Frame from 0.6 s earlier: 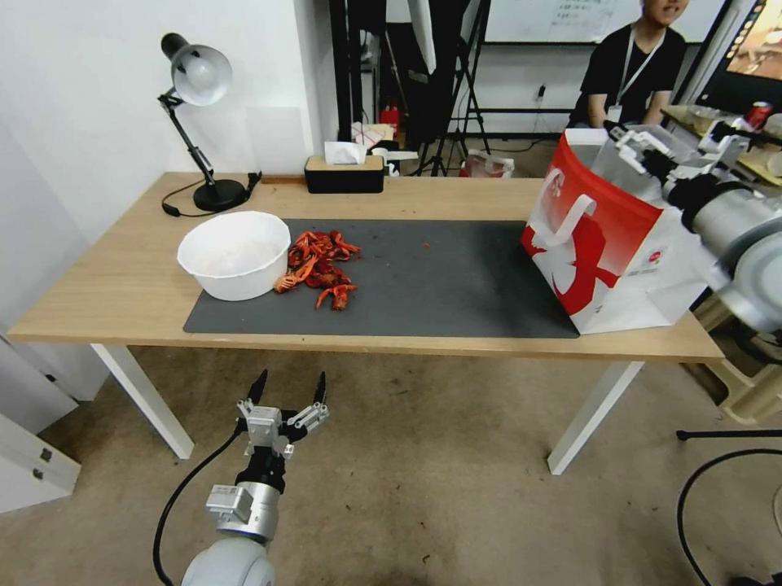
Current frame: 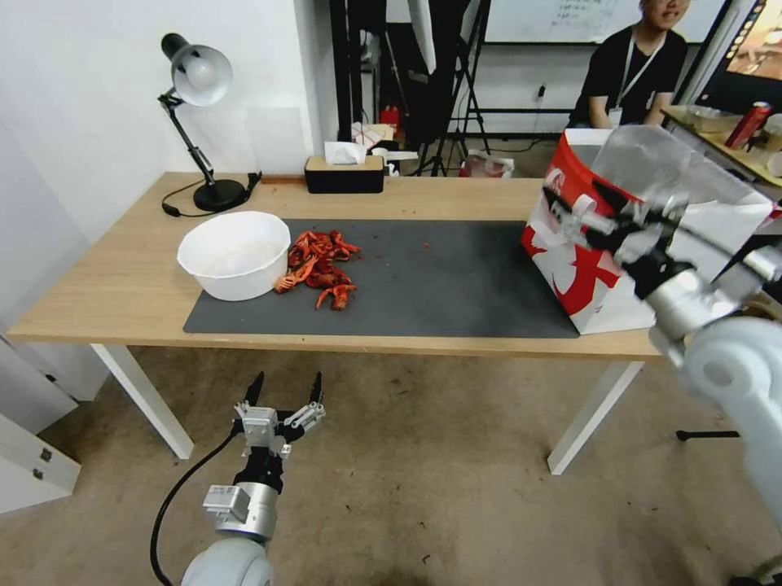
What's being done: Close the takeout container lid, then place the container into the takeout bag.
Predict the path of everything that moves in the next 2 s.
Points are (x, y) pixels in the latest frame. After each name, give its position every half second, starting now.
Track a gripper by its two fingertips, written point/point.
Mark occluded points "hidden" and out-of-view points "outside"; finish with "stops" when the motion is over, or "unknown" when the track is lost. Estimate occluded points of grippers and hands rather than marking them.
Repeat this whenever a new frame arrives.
robot's left gripper: (266, 374)/(319, 374) (248, 380)/(303, 377) stops
robot's right gripper: (592, 188)/(545, 195) (600, 265)/(547, 274) (610, 320)/(557, 322) (608, 364)/(557, 361) (605, 365)/(554, 362)

